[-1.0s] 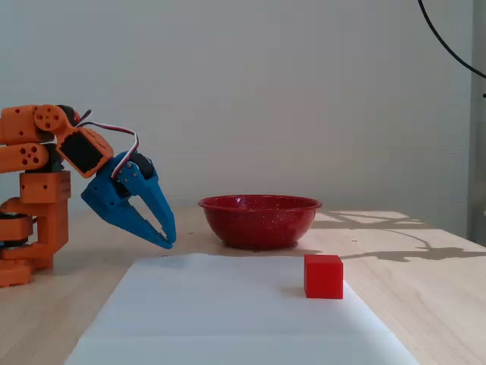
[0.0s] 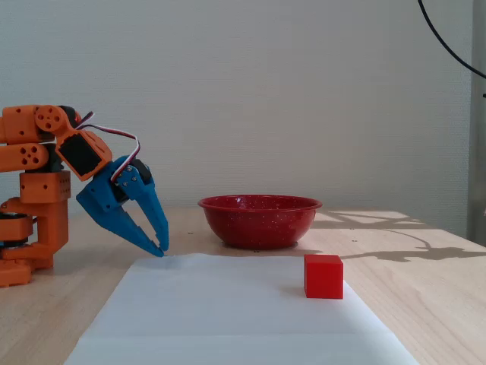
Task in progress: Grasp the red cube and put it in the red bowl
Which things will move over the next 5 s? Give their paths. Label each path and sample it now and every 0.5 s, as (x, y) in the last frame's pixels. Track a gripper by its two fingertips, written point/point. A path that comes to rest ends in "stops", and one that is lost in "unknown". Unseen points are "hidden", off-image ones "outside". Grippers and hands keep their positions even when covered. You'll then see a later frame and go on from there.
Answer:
red cube: (323, 277) (323, 277) (323, 277) (323, 277) (323, 277) (323, 277) (323, 277) (323, 277) (323, 277) (307, 276) (301, 210)
blue robot gripper: (162, 255)/(166, 249) (154, 222)/(160, 216) (164, 183)/(170, 179) (211, 170)/(218, 166) (254, 201)/(286, 196) (261, 246)/(348, 216) (271, 278)/(382, 232) (285, 291)/(394, 239) (293, 293)/(372, 266) (285, 292)/(331, 288) (282, 227)/(324, 222)

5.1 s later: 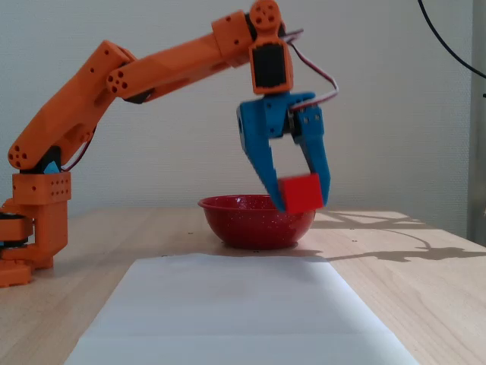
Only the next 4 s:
red cube: (301, 193) (276, 122) hidden hidden hidden hidden hidden hidden hidden
blue robot gripper: (283, 211)/(324, 205) (263, 141)/(295, 130) (250, 163)/(280, 151) (237, 184)/(264, 172) (217, 181)/(235, 172) (196, 173)/(204, 166) (184, 185)/(188, 179) (179, 210)/(183, 204) (174, 235)/(178, 229)

